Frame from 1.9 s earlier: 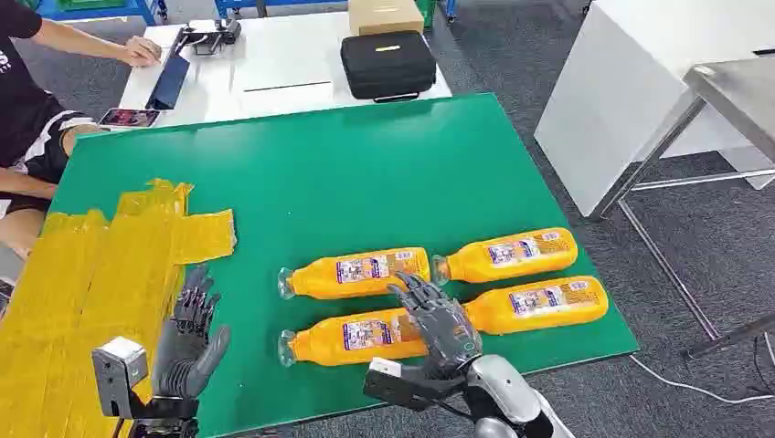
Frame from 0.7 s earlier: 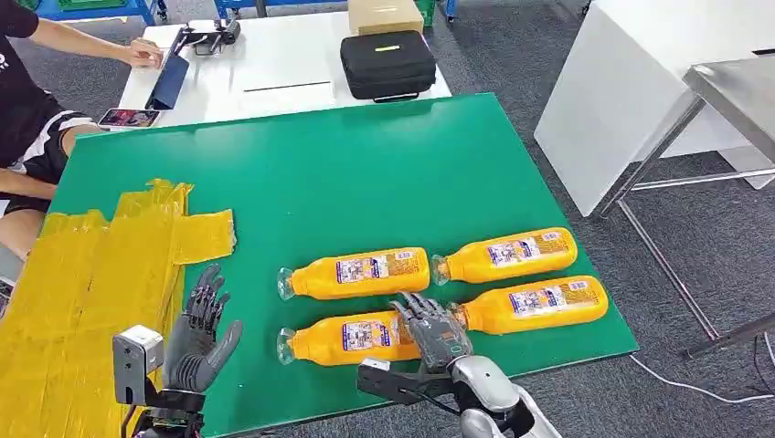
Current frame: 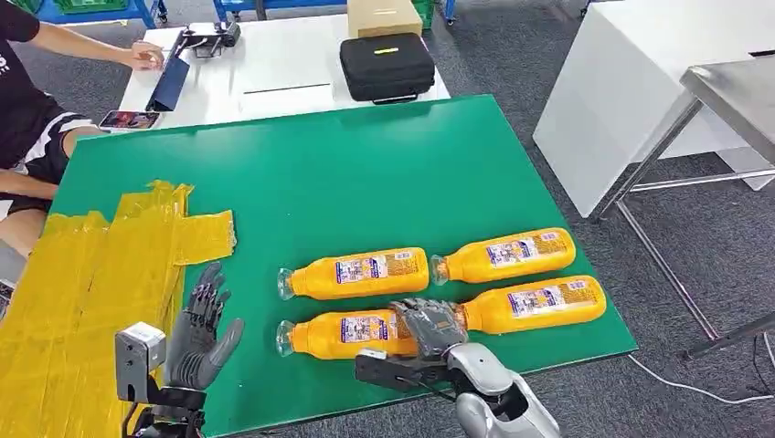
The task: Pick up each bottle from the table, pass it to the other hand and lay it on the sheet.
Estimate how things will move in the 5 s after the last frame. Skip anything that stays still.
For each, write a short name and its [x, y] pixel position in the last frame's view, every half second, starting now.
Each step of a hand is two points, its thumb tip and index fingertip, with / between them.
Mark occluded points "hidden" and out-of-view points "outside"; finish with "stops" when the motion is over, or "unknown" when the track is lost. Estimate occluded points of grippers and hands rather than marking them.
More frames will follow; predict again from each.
orange detergent bottle: [356, 334] [356, 333] [355, 313] [366, 279] [346, 278] [327, 276] [305, 280] [281, 292] [269, 298] [252, 301] [211, 292]
left robot hand: [239, 321]/[218, 263] [234, 322]/[211, 269] [230, 323]/[206, 271] [247, 317]/[229, 275] [257, 312]/[240, 270] [267, 307]/[250, 265] [273, 303]/[259, 259] [270, 302]/[265, 252] [265, 306]/[265, 258] [255, 307]/[257, 261] [229, 297]/[218, 253]
right robot hand: [396, 352]/[390, 304] [397, 352]/[390, 306] [401, 347]/[395, 295] [401, 329]/[411, 270] [385, 324]/[390, 264] [368, 320]/[370, 259] [351, 320]/[347, 259] [333, 329]/[321, 269] [322, 335]/[309, 275] [314, 339]/[305, 277] [324, 331]/[331, 256]

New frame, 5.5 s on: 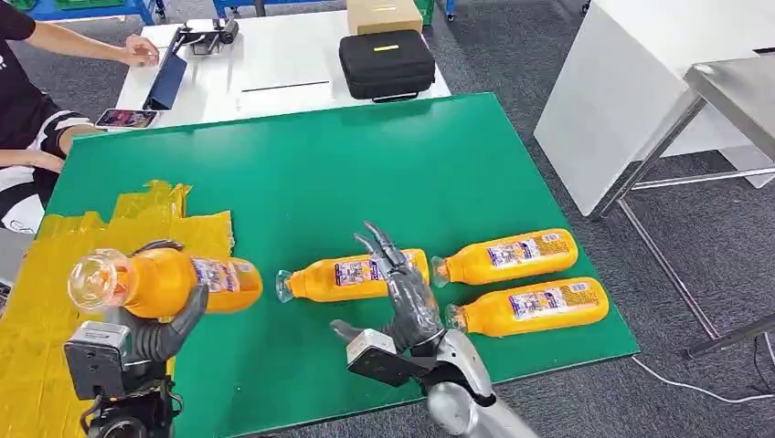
orange detergent bottle: [170, 283] [145, 293] [121, 302] [121, 305] [137, 302] [143, 303] [142, 306] stops
left robot hand: [202, 288]/[179, 244] [183, 305]/[172, 263] [163, 322]/[164, 282] [163, 328]/[169, 281] [175, 325]/[181, 267] [188, 317]/[182, 249] [201, 305]/[175, 228] [214, 293]/[168, 207] [219, 291]/[167, 201] stops
right robot hand: [333, 324]/[356, 236] [351, 315]/[382, 224] [369, 305]/[408, 212] [379, 301]/[420, 207] [382, 300]/[421, 208] [385, 291]/[414, 204] [387, 276]/[401, 196] [389, 261]/[389, 189] [376, 263]/[362, 204] [372, 271]/[357, 219] [376, 280]/[368, 230]
human hand on the right: [145, 62]/[157, 57] [144, 62]/[156, 57] [143, 63]/[155, 58] [142, 65]/[154, 61] [140, 69]/[153, 65] [132, 76]/[145, 74] [121, 85]/[133, 85] [109, 94]/[121, 97] stops

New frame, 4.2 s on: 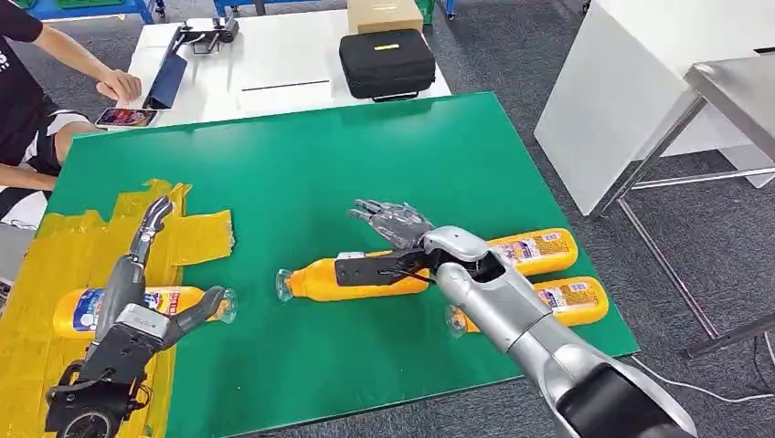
orange detergent bottle: [356, 275] [356, 275] [356, 275] [352, 279] [348, 281] [345, 277] [339, 202] [338, 197] [285, 237] [255, 265] [249, 272]
left robot hand: [220, 292]/[167, 200] [221, 290]/[169, 201] [222, 289]/[171, 202] [222, 289]/[171, 202] [222, 288]/[170, 203] [219, 290]/[167, 206] [223, 299]/[179, 213] [241, 304]/[213, 207] [249, 301]/[228, 205] [246, 288]/[239, 190] [246, 283]/[244, 200]
right robot hand: [369, 266]/[350, 213] [374, 275]/[361, 224] [378, 283]/[373, 235] [380, 291]/[374, 245] [381, 296]/[375, 254] [379, 294]/[374, 252] [362, 261]/[386, 202] [352, 263]/[387, 202] [321, 295]/[333, 226] [302, 315]/[302, 245] [299, 319]/[295, 248]
human hand on the left: outside outside outside outside [56, 165]/[62, 174] [57, 162]/[63, 172] [56, 166]/[62, 174] [56, 167]/[61, 175] [54, 183]/[48, 202] outside outside

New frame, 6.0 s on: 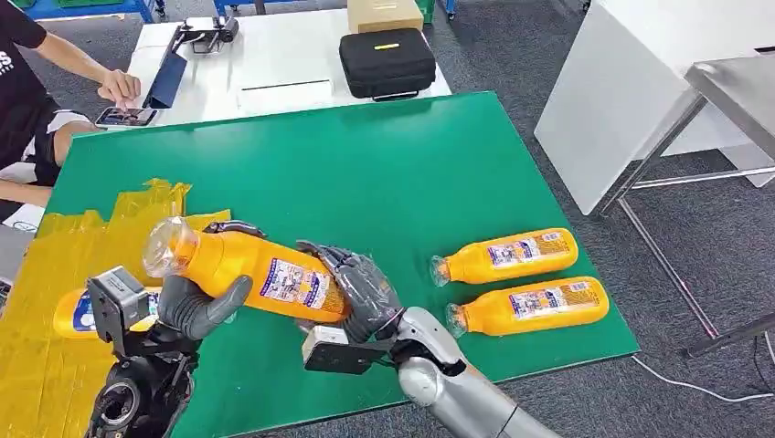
orange detergent bottle: [142, 310] [142, 310] [142, 310] [142, 310] [142, 310] [142, 310] [142, 310] [147, 279] [162, 208] [172, 177] [146, 191]
orange detergent bottle: [251, 271] [184, 241] [90, 238] [99, 237] [129, 239] [152, 223] [163, 200] [169, 186] [171, 178] [175, 145] [156, 155]
left robot hand: [247, 279]/[262, 233] [206, 253]/[190, 202] [157, 254]/[120, 202] [161, 250]/[138, 199] [175, 255]/[158, 197] [174, 253]/[150, 187] [142, 233]/[100, 162] [128, 224]/[76, 150] [139, 233]/[89, 157] [141, 234]/[94, 159] [146, 233]/[100, 162]
right robot hand: [298, 323]/[298, 243] [329, 300]/[358, 202] [398, 276]/[463, 172] [420, 274]/[488, 172] [423, 273]/[489, 172] [430, 277]/[481, 181] [449, 281]/[472, 190] [476, 271]/[480, 189] [508, 246]/[506, 178] [515, 250]/[513, 189] [519, 255]/[517, 199]
human hand on the left: outside outside outside outside outside outside outside [54, 219]/[61, 231] [92, 213]/[121, 202] [127, 178]/[157, 188] [107, 186]/[141, 199]

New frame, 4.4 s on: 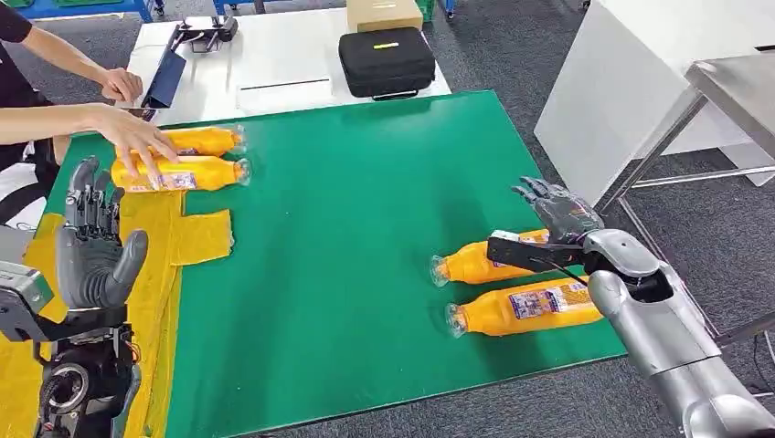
orange detergent bottle: [178, 173] [148, 192] [140, 186] [129, 173] [100, 119] [100, 127] stops
orange detergent bottle: [179, 143] [157, 156] [152, 152] [139, 135] [85, 81] [94, 94] [83, 98] [88, 100] stops
orange detergent bottle: [506, 256] [506, 256] [505, 257] [501, 254] [501, 252] [496, 247] [486, 227] [461, 194] [401, 191] [327, 203] [288, 205]
left robot hand: [140, 235]/[93, 159] [145, 233]/[99, 161] [148, 233]/[103, 165] [150, 231]/[104, 166] [156, 230]/[109, 168] [165, 231]/[120, 169] [172, 232]/[128, 170] [181, 236]/[140, 174] [229, 260]/[210, 178] [265, 281]/[258, 184] [287, 282]/[254, 191]
right robot hand: [515, 249]/[512, 188] [518, 254]/[517, 196] [523, 260]/[518, 211] [524, 264]/[516, 222] [522, 265]/[513, 224] [516, 266]/[513, 227] [504, 254]/[507, 208] [484, 232]/[489, 170] [411, 236]/[427, 170] [340, 251]/[354, 182] [305, 256]/[322, 189]
human hand on the left: [132, 175]/[161, 185] [109, 186]/[143, 201] [98, 186]/[134, 194] [96, 174]/[128, 166] [87, 138]/[118, 160] [92, 148]/[111, 166] [73, 148]/[90, 167] [39, 162]/[47, 178] outside outside outside

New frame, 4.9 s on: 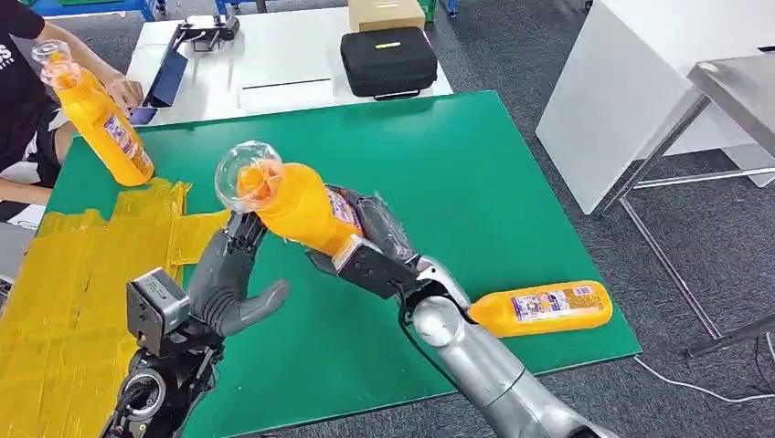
orange detergent bottle: [294, 203] [264, 214] [247, 228] [235, 236] [241, 244] [244, 246] [195, 250] [134, 255] [115, 270] [125, 293] [136, 295]
left robot hand: [285, 284]/[260, 194] [295, 271]/[230, 182] [284, 266]/[228, 162] [276, 264]/[231, 154] [273, 270]/[275, 198] [276, 270]/[284, 218] [239, 272]/[234, 221] [192, 275]/[172, 222] [170, 290]/[153, 239] [165, 315]/[162, 266] [182, 304]/[160, 249]
right robot hand: [309, 254]/[327, 186] [288, 261]/[303, 198] [279, 276]/[285, 214] [271, 287]/[270, 224] [274, 291]/[272, 223] [277, 292]/[277, 223] [313, 283]/[315, 206] [359, 272]/[361, 186] [404, 284]/[404, 199] [450, 313]/[446, 234] [482, 326]/[478, 247]

